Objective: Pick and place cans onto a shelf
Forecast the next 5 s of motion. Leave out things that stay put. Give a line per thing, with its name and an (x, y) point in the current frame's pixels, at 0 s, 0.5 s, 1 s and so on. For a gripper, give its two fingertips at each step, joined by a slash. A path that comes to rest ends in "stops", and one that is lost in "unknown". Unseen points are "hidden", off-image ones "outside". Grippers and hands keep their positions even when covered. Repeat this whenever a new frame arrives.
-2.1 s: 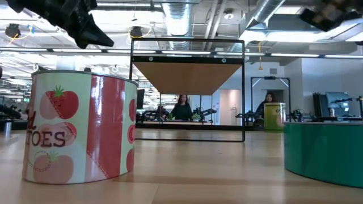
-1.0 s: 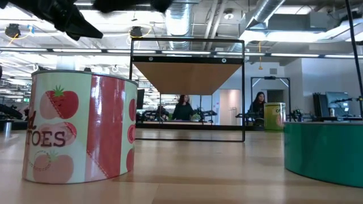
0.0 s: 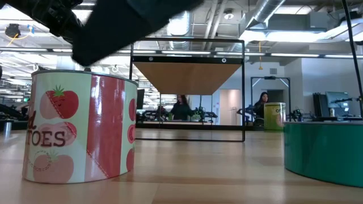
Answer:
red and white tomato can: (80, 126) (71, 126) hidden hidden (168, 44) (164, 56) (164, 63) (164, 64) hidden hidden hidden
robot's right gripper: (88, 60)/(87, 67) (85, 111)/(84, 107) (76, 65)/(76, 66) outside (163, 27)/(164, 28) (164, 51)/(164, 51) (162, 55)/(163, 55) (161, 58)/(163, 59) (160, 60)/(164, 62) (160, 49)/(166, 52) (178, 7)/(178, 7)

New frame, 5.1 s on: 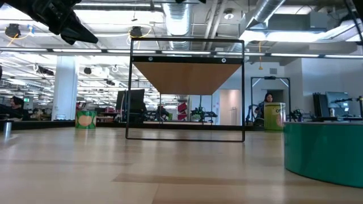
short green and orange can: hidden hidden hidden hidden hidden (306, 103) (254, 43) (183, 43) (167, 53) (164, 56) (163, 58)
robot's right gripper: (178, 1)/(178, 2) (217, 3)/(217, 3) (302, 77)/(303, 78) (321, 115)/(324, 114) (320, 135)/(320, 133) (300, 94)/(300, 94) (251, 32)/(251, 32) (182, 35)/(182, 35) (163, 51)/(164, 51) (155, 45)/(156, 47) (170, 20)/(170, 20)

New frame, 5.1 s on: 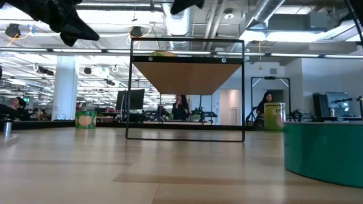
green sliced peaches can: (86, 120) (86, 120) (86, 120) (86, 120) (86, 120) (85, 120) (92, 90) (109, 91) (127, 92) (144, 93) (156, 102)
robot's left gripper: (99, 39)/(99, 39) (108, 42)/(108, 42) (107, 75)/(107, 75) (90, 91)/(92, 90) (87, 108)/(90, 109) (87, 114)/(88, 115) (91, 81)/(91, 81) (81, 12)/(81, 12) outside (140, 70)/(140, 70) (169, 83)/(169, 83)
robot's right gripper: (173, 13)/(173, 13) (197, 17)/(197, 17) (264, 24)/(264, 24) (265, 27)/(265, 27) (256, 35)/(256, 35) (255, 34)/(255, 34) (255, 35)/(255, 35) (256, 34)/(256, 34) (262, 35)/(262, 35) (266, 35)/(266, 35) (269, 32)/(269, 32)

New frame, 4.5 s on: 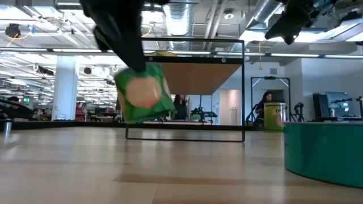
green sliced peaches can: (144, 93) (156, 102) (168, 111) (164, 122) (162, 125) (162, 125) (162, 125) (162, 125) (163, 125) (173, 117) (186, 104)
robot's left gripper: (140, 70)/(140, 70) (169, 83)/(169, 83) (168, 90)/(168, 90) (161, 89)/(161, 86) outside outside (95, 10)/(95, 10) (85, 15)/(85, 15) (81, 17)/(81, 17) (80, 21)/(80, 21) (82, 28)/(82, 28)
robot's right gripper: (266, 35)/(266, 35) (269, 32)/(269, 32) (271, 32)/(271, 32) (271, 32)/(271, 32) (277, 22)/(277, 22) (291, 7)/(291, 8) outside (173, 15)/(176, 25) (168, 92)/(168, 95) (178, 112)/(178, 112) outside

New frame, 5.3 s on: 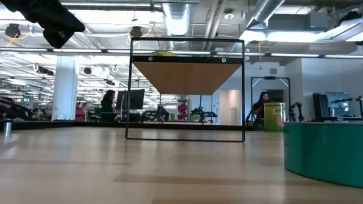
tall yellow-green can: (275, 116) (275, 116) (275, 116) (275, 116) (275, 116) (275, 116) (275, 116) (275, 116) (275, 116) (277, 117) (270, 104)
robot's left gripper: (83, 28)/(83, 28) (89, 32)/(89, 32) (91, 32)/(91, 32) (91, 32)/(91, 32) (91, 32)/(91, 32) (89, 31)/(89, 31) (88, 30)/(88, 30) (93, 32)/(93, 32) (95, 34)/(95, 34) stops
robot's right gripper: outside (195, 48)/(196, 48) (192, 58)/(192, 58) (190, 59)/(193, 60) (188, 54)/(191, 55) (192, 26)/(192, 26) (200, 7)/(200, 7) (257, 45)/(257, 46) (272, 84)/(275, 84) (270, 105)/(274, 104) (269, 98)/(269, 98)

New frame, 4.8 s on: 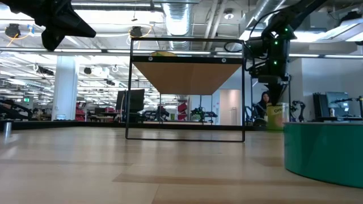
tall yellow-green can: (278, 117) (259, 85) (225, 62) hidden hidden hidden hidden hidden hidden hidden hidden
robot's left gripper: (95, 35)/(95, 35) (94, 37)/(94, 37) (94, 37)/(94, 37) (93, 36)/(93, 36) (94, 36)/(94, 36) (94, 36)/(94, 36) (94, 36)/(94, 36) (90, 32)/(90, 32) (94, 8)/(94, 8) (95, 11)/(95, 11) (95, 12)/(95, 12)
robot's right gripper: (271, 106)/(272, 106) (262, 78)/(262, 78) (222, 40)/(222, 40) (202, 54)/(202, 54) (201, 58)/(200, 58) (200, 57)/(200, 57) (195, 55)/(195, 55) outside outside outside outside

